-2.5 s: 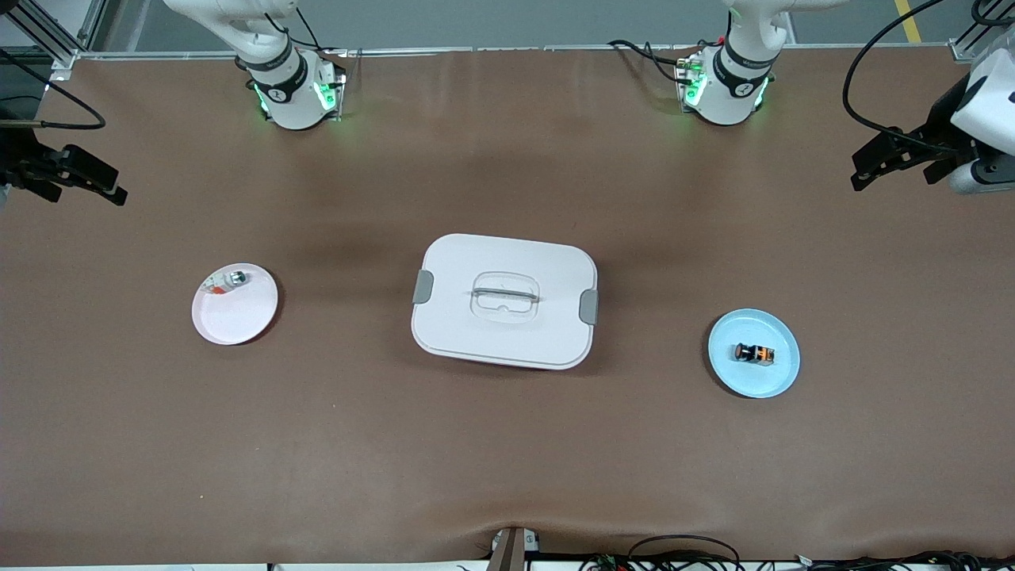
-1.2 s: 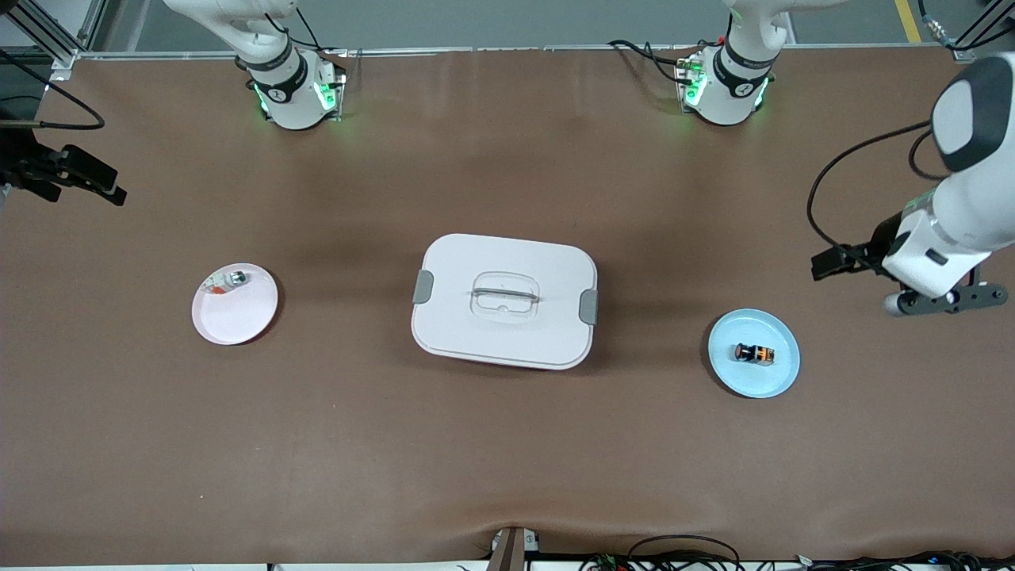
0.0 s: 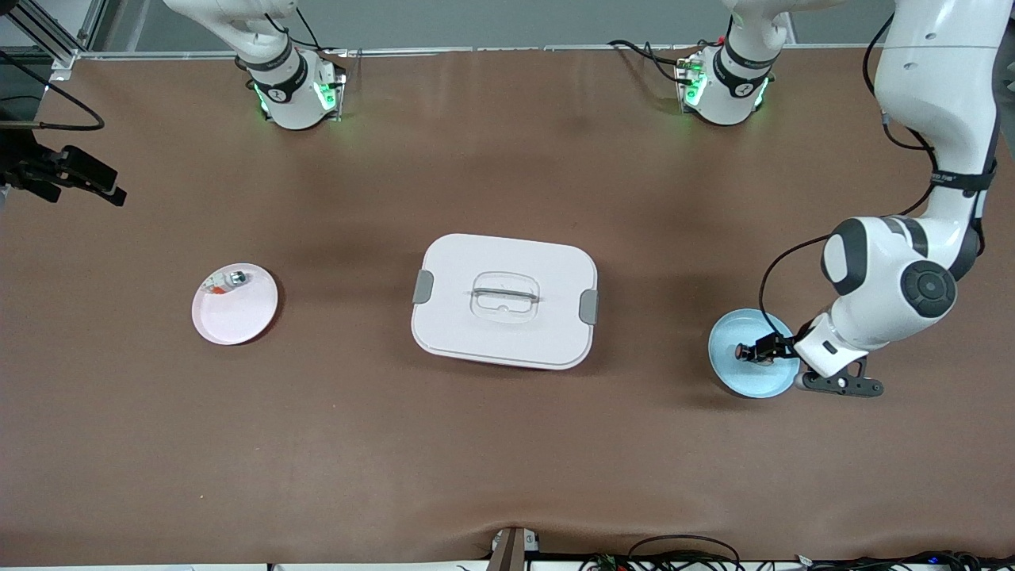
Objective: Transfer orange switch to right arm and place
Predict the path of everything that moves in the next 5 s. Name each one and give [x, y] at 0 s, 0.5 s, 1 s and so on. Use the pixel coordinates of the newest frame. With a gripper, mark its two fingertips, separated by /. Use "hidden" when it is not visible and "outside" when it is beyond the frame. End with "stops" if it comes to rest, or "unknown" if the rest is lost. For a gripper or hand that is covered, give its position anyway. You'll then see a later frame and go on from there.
orange and black switch: [755, 354] [755, 354] [755, 354] [755, 354] [755, 354] [755, 354] [749, 355] [734, 342] [703, 322] [636, 303] [567, 273]
robot's left gripper: [762, 358]/[807, 364] [746, 360]/[789, 365] [741, 359]/[783, 365] [739, 356]/[778, 363] [735, 353]/[770, 359] [736, 351]/[767, 358] [733, 355]/[766, 364] [714, 341]/[749, 347] [681, 322]/[715, 323] [627, 304]/[660, 297] [558, 274]/[588, 255]
robot's right gripper: [61, 197]/[122, 200] [61, 197]/[122, 200] [61, 197]/[122, 201] [61, 197]/[122, 201] [61, 197]/[122, 201] [61, 197]/[122, 201] [61, 198]/[121, 201] [69, 206]/[128, 209] [61, 211]/[119, 217] [70, 217]/[126, 223] [93, 232]/[146, 238]

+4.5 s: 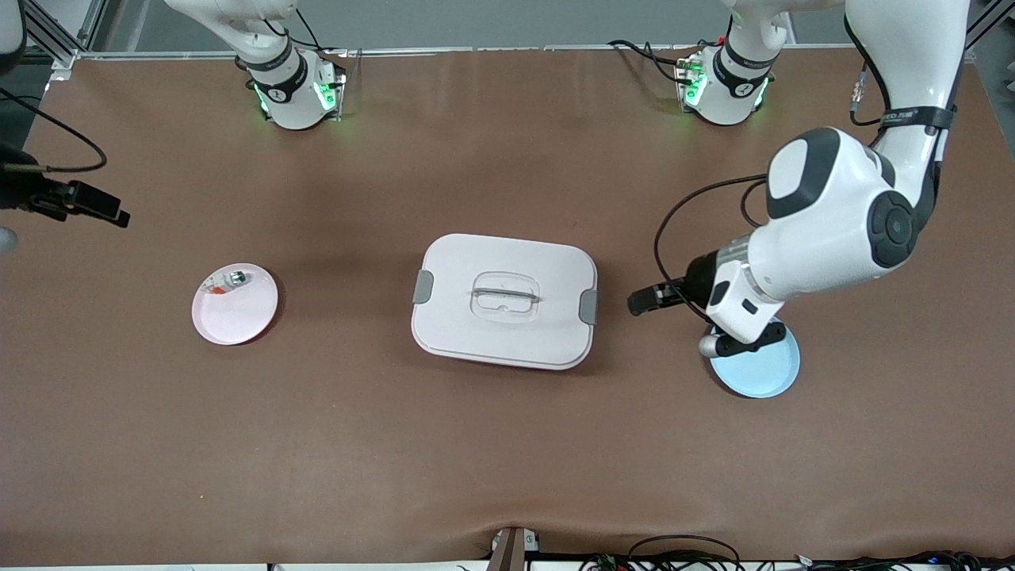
orange and black switch: [642, 306] [574, 275] [499, 257] [449, 242] [434, 234] stops
robot's left gripper: [633, 306]/[665, 299] [566, 277]/[596, 259] [482, 270]/[504, 241] [432, 268]/[445, 233] [427, 266]/[433, 227] [425, 257]/[431, 218] [429, 253]/[435, 214] stops
robot's right gripper: [67, 215]/[124, 220] [92, 233]/[144, 239] [160, 234]/[203, 233] [238, 227]/[272, 221] [327, 223]/[356, 212] [384, 213]/[416, 203] [399, 226]/[432, 221] [414, 226]/[448, 220] [420, 226]/[453, 220] [440, 231]/[456, 228] [441, 231]/[456, 228]

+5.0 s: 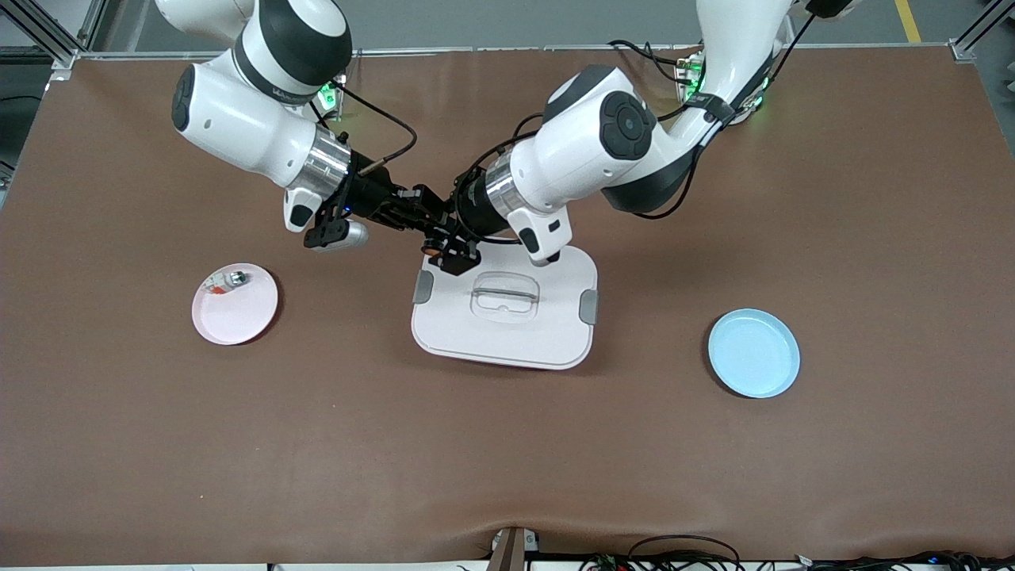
orange and black switch: [439, 235] [419, 249] [347, 268] [288, 281] [243, 288] [221, 295] [225, 307] [236, 314] stops
robot's left gripper: [432, 260]/[440, 213] [463, 285]/[472, 234] [543, 318]/[565, 272] [671, 323]/[706, 285] [771, 322]/[815, 289] [841, 269]/[904, 250] [868, 231]/[939, 221] [881, 216]/[953, 206] [871, 206]/[940, 198] [858, 221]/[925, 213] [853, 218]/[921, 211]
robot's right gripper: [441, 231]/[456, 228] [423, 245]/[440, 237] [346, 269]/[363, 254] [268, 291]/[282, 272] [220, 300]/[230, 280] [211, 306]/[219, 288] [215, 318]/[224, 301] [227, 323]/[235, 307] [234, 326]/[242, 310] [223, 328]/[234, 307] [218, 333]/[238, 298]

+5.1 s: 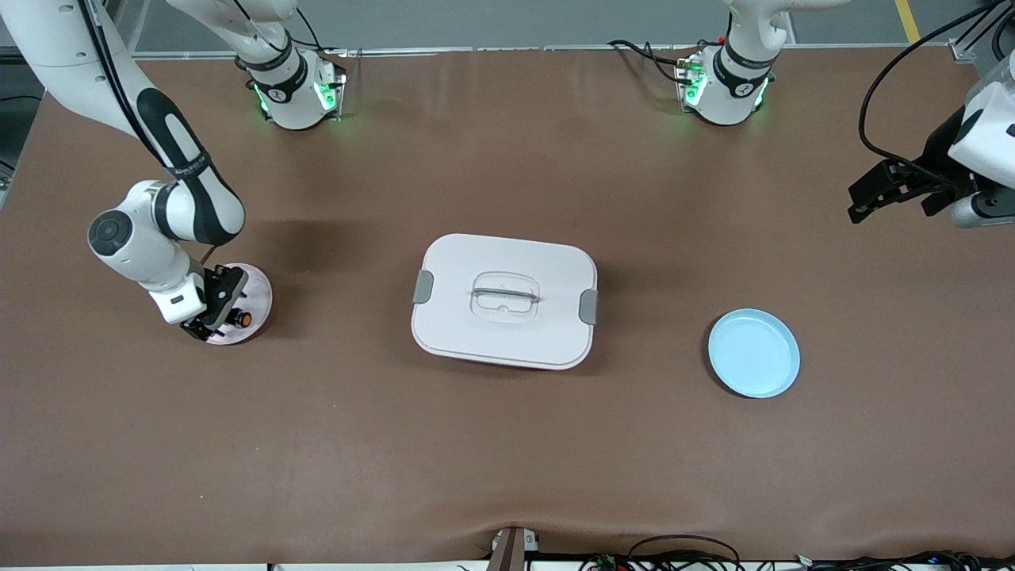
robot's left gripper: [853, 218]/[921, 211] [857, 206]/[927, 205] [855, 204]/[926, 205] [860, 202]/[931, 202] [863, 193]/[935, 193] [859, 188]/[931, 188] [857, 186]/[928, 187] [848, 187]/[919, 188] stops
robot's right gripper: [219, 333]/[239, 298] [211, 327]/[233, 289] [192, 303]/[225, 268] [175, 263]/[221, 242] [153, 230]/[205, 222] [129, 220]/[185, 215] [107, 227]/[166, 222] [91, 237]/[152, 233] [54, 235]/[119, 232] [58, 228]/[122, 228] [63, 217]/[124, 218]

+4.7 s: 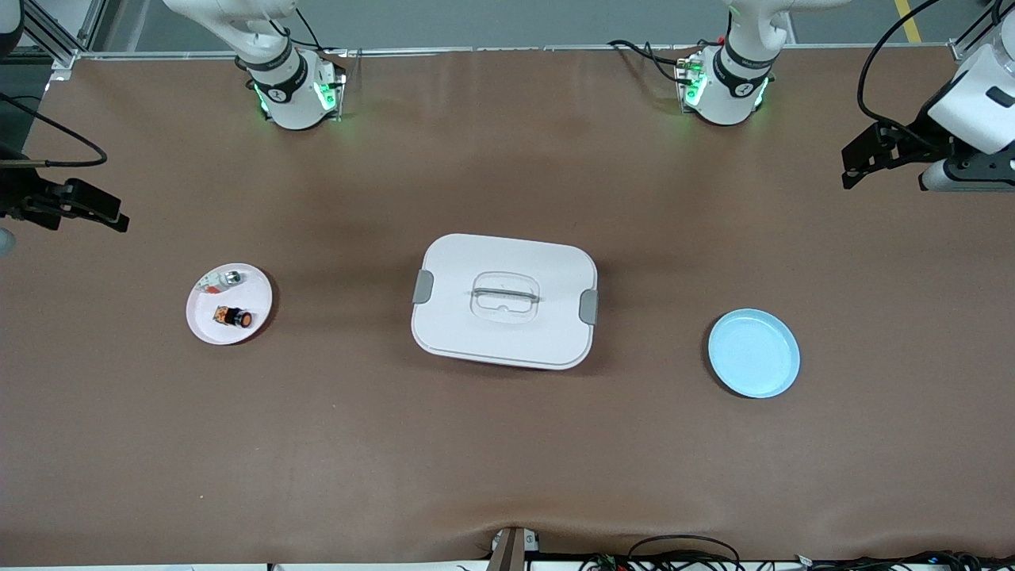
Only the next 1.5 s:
robot's right gripper: [61, 224]/[124, 226] [54, 208]/[115, 210] [61, 200]/[122, 201] [71, 192]/[131, 192]

